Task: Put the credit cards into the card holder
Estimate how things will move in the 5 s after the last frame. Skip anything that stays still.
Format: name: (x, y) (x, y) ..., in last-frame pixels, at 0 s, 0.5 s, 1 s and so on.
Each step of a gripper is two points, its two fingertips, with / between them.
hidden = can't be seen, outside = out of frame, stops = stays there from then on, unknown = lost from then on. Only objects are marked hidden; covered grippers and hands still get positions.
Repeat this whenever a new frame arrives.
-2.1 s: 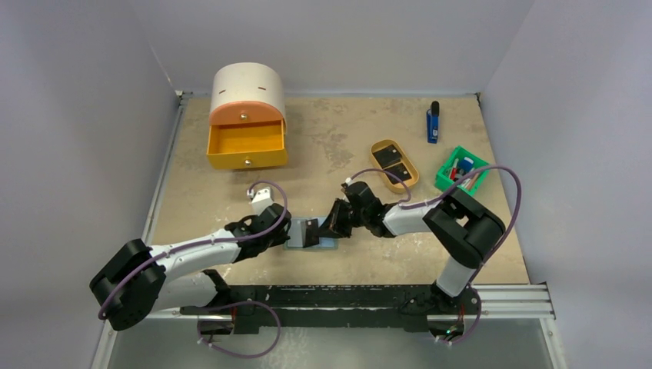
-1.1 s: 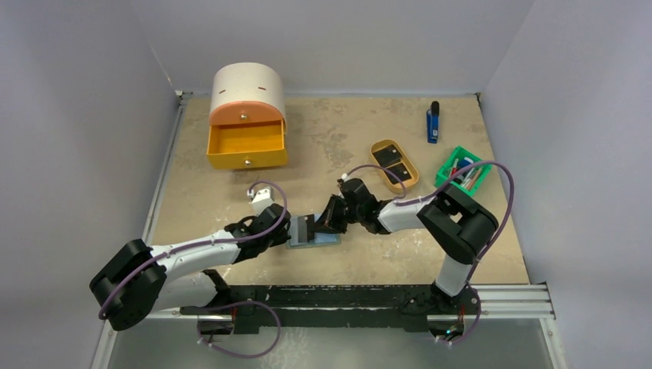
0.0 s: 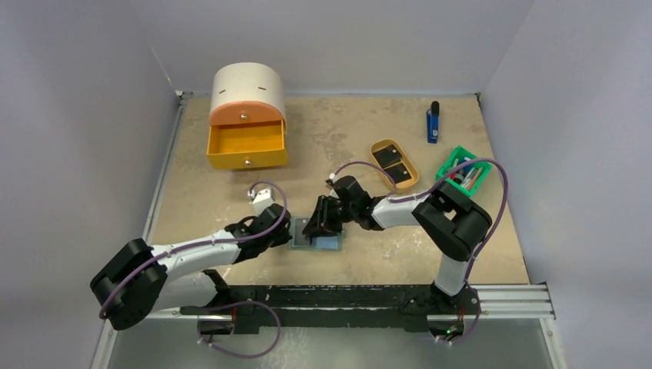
green card holder: (315, 233) (317, 232) (316, 234) (316, 235) (319, 235) (328, 235) (333, 235) (329, 236) stops
black credit card: (302, 232) (303, 231) (303, 233) (303, 234) (307, 235) (319, 235) hidden hidden hidden hidden hidden
robot's left gripper: (287, 232)/(288, 232) (289, 233)/(290, 232) (284, 229)/(285, 228) (272, 226)/(279, 224) (275, 231)/(280, 229) (301, 234)/(304, 233) (311, 233)/(313, 232) (295, 233)/(297, 233) (285, 230)/(287, 230) (289, 230)/(291, 230) (291, 228)/(293, 227)
robot's right gripper: (303, 232)/(309, 235) (300, 231)/(307, 234) (312, 218)/(324, 220) (336, 232)/(351, 232) (348, 233)/(348, 233) (357, 223)/(357, 223) (341, 221)/(341, 221) (320, 229)/(321, 228) (314, 225)/(329, 220) (334, 230)/(345, 229) (325, 235)/(329, 234)

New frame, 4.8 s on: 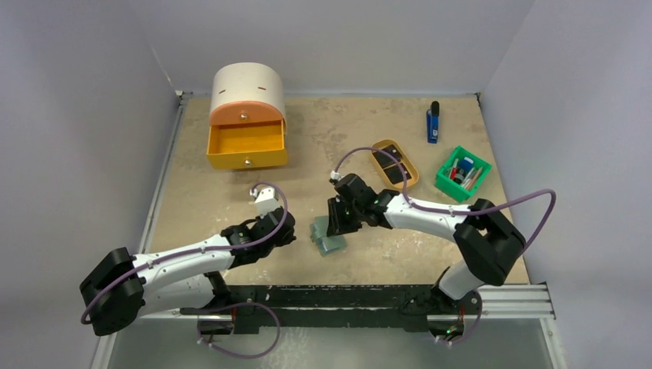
green card holder: (328, 236) (326, 237) (322, 237) (321, 236) (321, 234) (321, 234) (321, 233) (324, 207) (335, 132) (353, 116) (358, 115)
robot's left gripper: (290, 229)/(292, 228) (292, 228)/(294, 228) (312, 226)/(314, 225) (308, 230)/(309, 230) (308, 230)/(309, 229) (308, 229)/(309, 229) (308, 230)/(309, 229) (295, 228)/(298, 227) (253, 151)/(264, 143) (298, 134)/(314, 128) (319, 127)/(334, 124)
robot's right gripper: (328, 234)/(333, 233) (321, 239)/(324, 238) (316, 239)/(319, 238) (313, 238)/(318, 237) (318, 235)/(334, 235) (321, 237)/(334, 240) (317, 239)/(323, 241) (322, 229)/(322, 229) (347, 141)/(348, 141) (364, 124)/(365, 123) (369, 116)/(369, 116)

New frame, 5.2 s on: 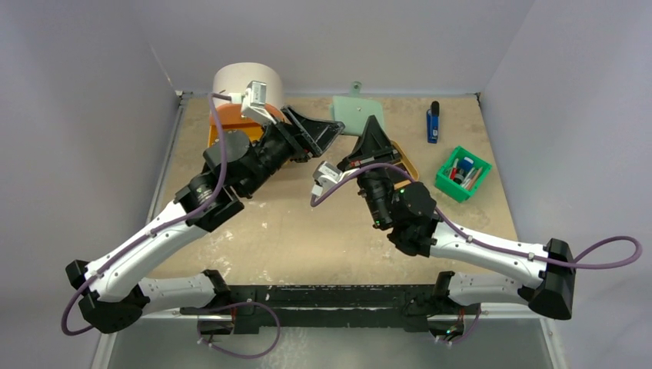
green card holder: (357, 115) (354, 116) (340, 115) (310, 121) (279, 170) (314, 204) (325, 202) (327, 199) (331, 194) (334, 179) (335, 159)
robot's left gripper: (327, 128)/(342, 124) (337, 127)/(350, 123) (344, 125)/(346, 124) (292, 121)/(294, 120) (266, 180)/(268, 183) (307, 206)/(308, 210) (310, 200)/(310, 204) (315, 197)/(316, 201) (311, 183)/(315, 204) (307, 166)/(314, 188) (323, 160)/(326, 168)
robot's right gripper: (367, 117)/(367, 117) (365, 119)/(366, 118) (362, 121)/(362, 120) (327, 157)/(346, 123) (341, 188)/(350, 154) (342, 209)/(332, 180) (345, 214)/(336, 192) (341, 209)/(336, 196) (337, 203)/(336, 202) (338, 176)/(338, 174) (340, 168)/(340, 167)

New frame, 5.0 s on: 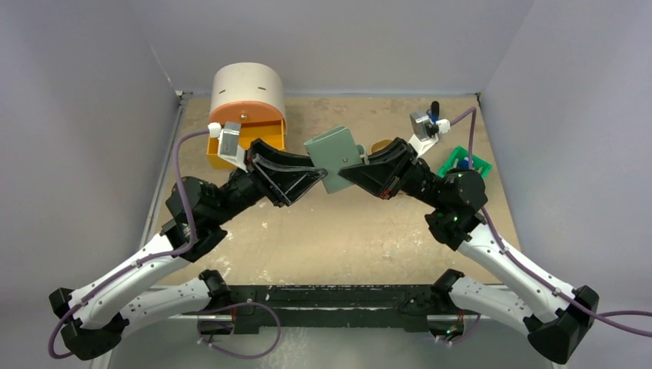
green card holder: (335, 159) (337, 160) (338, 161) (339, 162) (331, 161) (305, 162) (293, 175) (300, 185) (304, 188) stops
robot's left gripper: (323, 160)/(326, 168) (330, 158)/(332, 165) (338, 160)/(339, 166) (338, 162)/(339, 166) (339, 164)/(339, 165) (288, 156)/(290, 156) (296, 179)/(298, 179) (297, 186)/(299, 186) (302, 188)/(304, 188) stops
robot's right gripper: (340, 168)/(340, 167) (341, 169)/(341, 168) (341, 169)/(341, 168) (342, 170)/(342, 169) (344, 174)/(341, 169) (382, 186)/(391, 174) (369, 172)/(394, 167) (351, 179)/(370, 174) (328, 181)/(337, 178) stops

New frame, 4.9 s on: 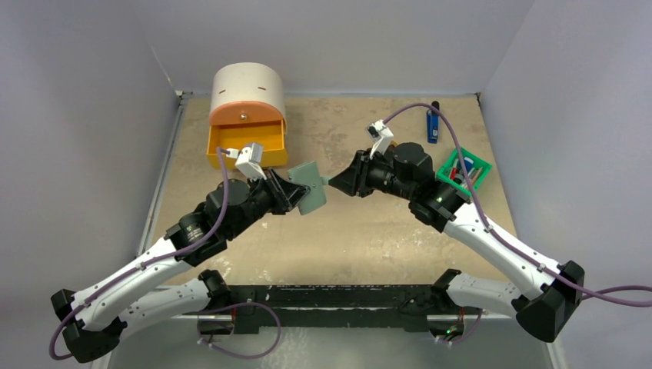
robot's left gripper: (306, 188)/(308, 187) (306, 188)/(308, 188) (306, 189)/(308, 189) (307, 189)/(309, 189) (314, 182)/(316, 182) (315, 183)/(317, 183) (317, 182)/(320, 182) stops

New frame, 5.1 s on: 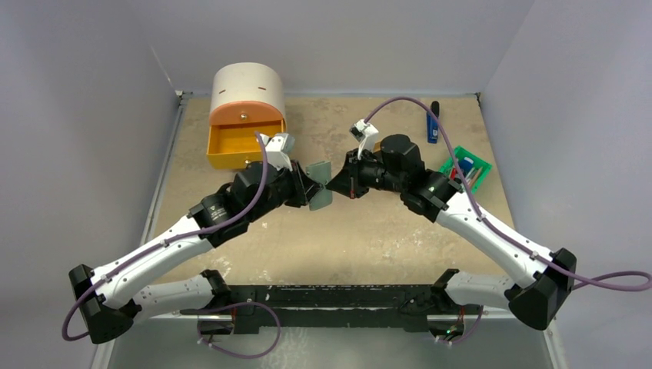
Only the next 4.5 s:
green card holder: (319, 186) (318, 186) (318, 187) (318, 188) (318, 190) (318, 192) (326, 197) (327, 200) (323, 197) (326, 190)
robot's left gripper: (321, 187)/(323, 187) (321, 187)/(323, 188) (321, 188)/(323, 188) (322, 190)/(325, 190) (320, 192)/(323, 192) (312, 189)/(314, 190) (332, 199)/(332, 201) (324, 201)/(324, 204) (325, 199)/(325, 201) (327, 195)/(328, 207)
robot's right gripper: (327, 185)/(327, 185) (325, 186)/(325, 186) (324, 186)/(324, 186) (323, 188)/(323, 188) (321, 192)/(327, 189) (339, 215)/(347, 199) (338, 220)/(340, 202) (335, 221)/(332, 206) (330, 214)/(329, 212) (331, 204)/(331, 203)

